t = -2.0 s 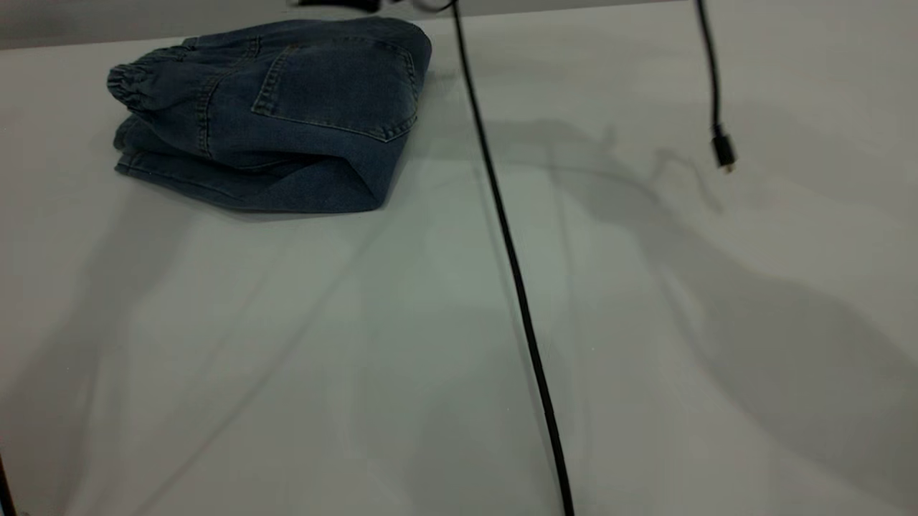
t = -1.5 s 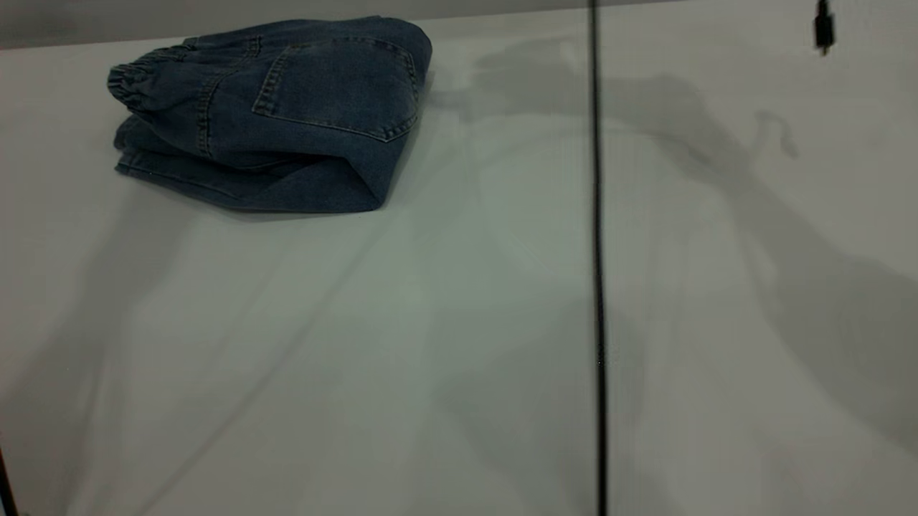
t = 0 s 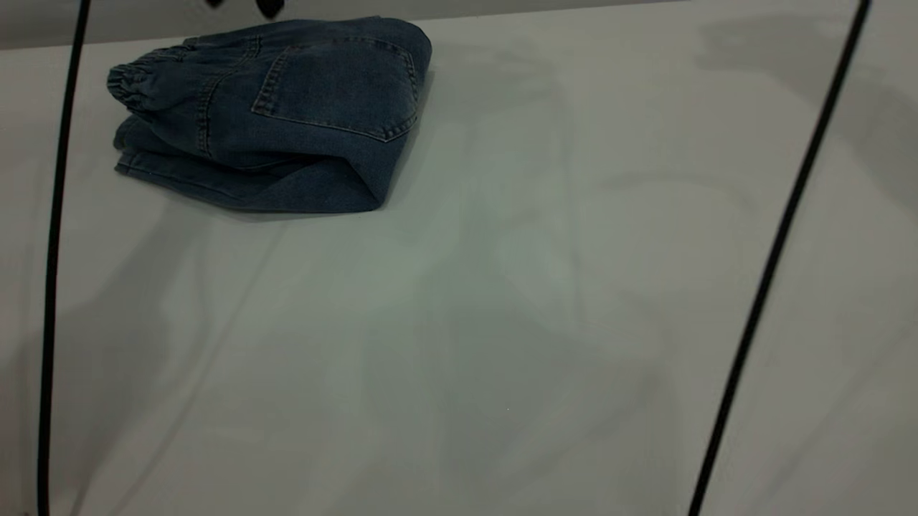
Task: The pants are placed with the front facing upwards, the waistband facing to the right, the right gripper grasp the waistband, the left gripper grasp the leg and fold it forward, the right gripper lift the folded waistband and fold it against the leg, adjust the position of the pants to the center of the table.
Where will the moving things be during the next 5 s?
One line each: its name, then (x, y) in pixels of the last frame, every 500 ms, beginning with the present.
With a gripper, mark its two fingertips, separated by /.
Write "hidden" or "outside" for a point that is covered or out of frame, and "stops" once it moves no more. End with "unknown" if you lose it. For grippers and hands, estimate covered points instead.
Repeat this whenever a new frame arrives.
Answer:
blue denim pants: (275, 115) (274, 115) (283, 119) (342, 135) (396, 153) (450, 170) (470, 176) stops
robot's left gripper: outside (219, 121)/(261, 131) (242, 173)/(282, 180) (335, 195)/(375, 205) (423, 219)/(465, 233) (448, 231)/(498, 238) (473, 239)/(524, 242) (482, 108)/(536, 110) outside outside outside

